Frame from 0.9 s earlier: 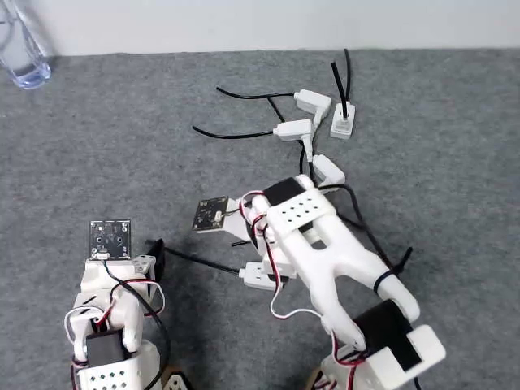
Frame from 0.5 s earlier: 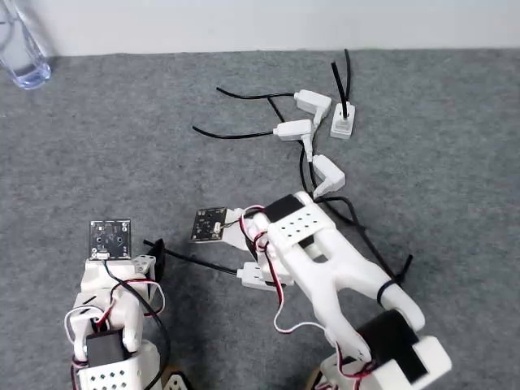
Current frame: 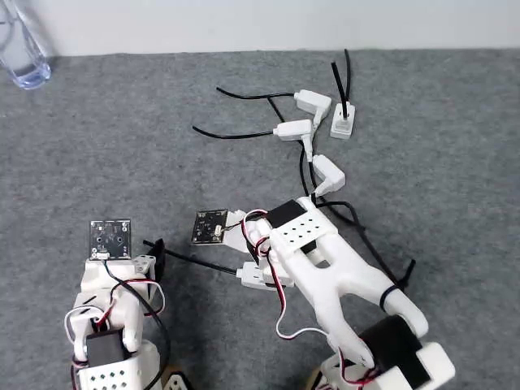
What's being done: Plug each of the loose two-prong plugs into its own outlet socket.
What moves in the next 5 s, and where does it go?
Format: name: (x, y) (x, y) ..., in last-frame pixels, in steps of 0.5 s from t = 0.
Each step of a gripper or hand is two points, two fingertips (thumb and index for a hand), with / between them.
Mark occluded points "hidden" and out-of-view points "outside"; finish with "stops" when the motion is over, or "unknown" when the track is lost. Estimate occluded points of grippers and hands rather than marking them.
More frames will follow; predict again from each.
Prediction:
white plug adapter with black cords: (259, 275) (259, 275) (258, 273) (261, 227) (274, 123) (255, 97) (228, 90) (261, 73) (277, 88) hidden (292, 150)
right gripper: (265, 286)/(260, 261) (260, 287)/(257, 262) (253, 285)/(256, 261) (255, 237)/(264, 216) (267, 133)/(281, 112) (248, 107)/(265, 87) (223, 101)/(240, 81) (255, 83)/(278, 65) (270, 97)/(290, 77) (277, 103)/(314, 64) (290, 105)/(331, 61)
human hand: outside outside outside outside outside outside outside (333, 387)/(374, 363) (294, 387)/(315, 363) outside outside

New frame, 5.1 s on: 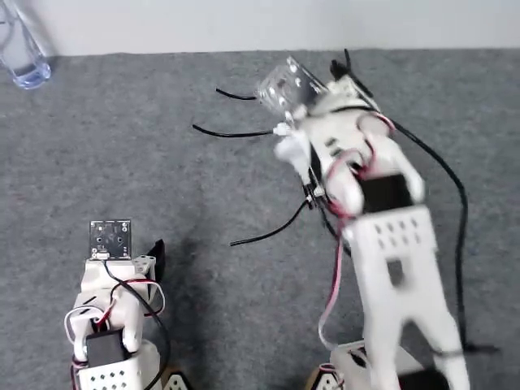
white plug adapter with black cords: (292, 150) (287, 157) (281, 163) (275, 169) stops
left gripper: (123, 246)/(161, 240) (124, 247)/(161, 241) (124, 247)/(162, 242) (124, 248)/(162, 243) (124, 248)/(165, 243) (124, 248)/(167, 243) (140, 262)/(190, 262) stops
right gripper: (293, 105)/(334, 61) (334, 151)/(374, 117) (374, 197)/(414, 173) (414, 244)/(454, 228) (363, 259)/(389, 248) (311, 275)/(324, 268) (335, 276)/(347, 273) stops

